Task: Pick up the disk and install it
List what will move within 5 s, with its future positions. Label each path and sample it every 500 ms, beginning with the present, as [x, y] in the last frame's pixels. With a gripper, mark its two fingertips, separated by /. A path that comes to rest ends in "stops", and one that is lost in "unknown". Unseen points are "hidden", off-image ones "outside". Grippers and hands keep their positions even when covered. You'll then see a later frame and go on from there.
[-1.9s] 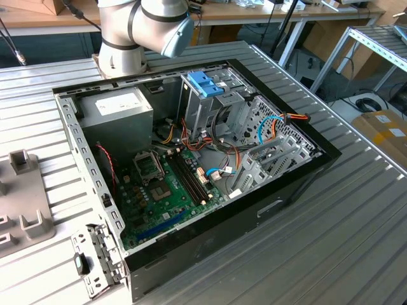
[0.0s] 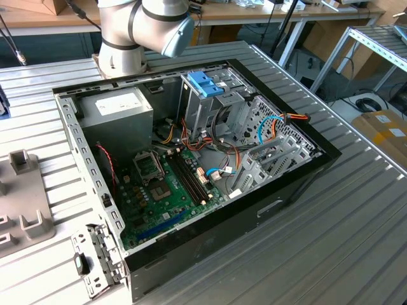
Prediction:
hard disk in blue caddy: [2, 103] [3, 96] [4, 89] [5, 83] [6, 76] [7, 72] [8, 70] [8, 68] [9, 66] stops

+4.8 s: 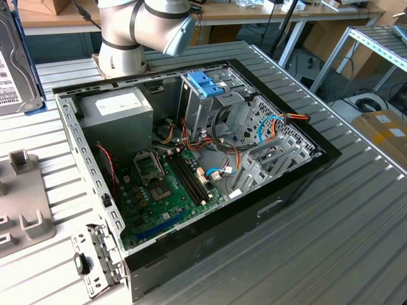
hard disk in blue caddy: [10, 64] [11, 63] [12, 62] [13, 61] [14, 60] [15, 59] [16, 59] [17, 58] [19, 58] stops

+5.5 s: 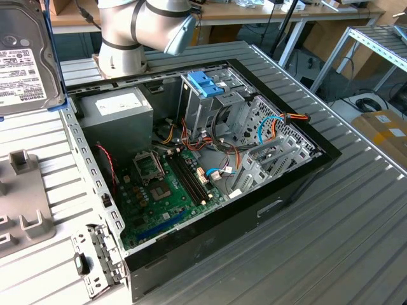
hard disk in blue caddy: [23, 57] [24, 56] [26, 56] [27, 55] [29, 55] [31, 55] [33, 55] [34, 55] stops

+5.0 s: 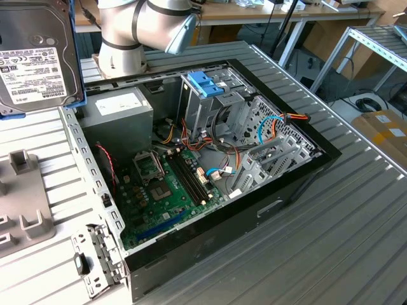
hard disk in blue caddy: [38, 54] [39, 54] [40, 54] [42, 53] [43, 53] [45, 53] [46, 53] [47, 53] [49, 52] stops
gripper: outside outside/[2, 48] outside/[4, 48] [3, 33]/[8, 48] [6, 33]/[11, 48] [8, 33]/[13, 48] [10, 33]/[15, 47] [13, 33]/[18, 47] [15, 33]/[20, 47] [18, 33]/[23, 47] [21, 32]/[26, 47]

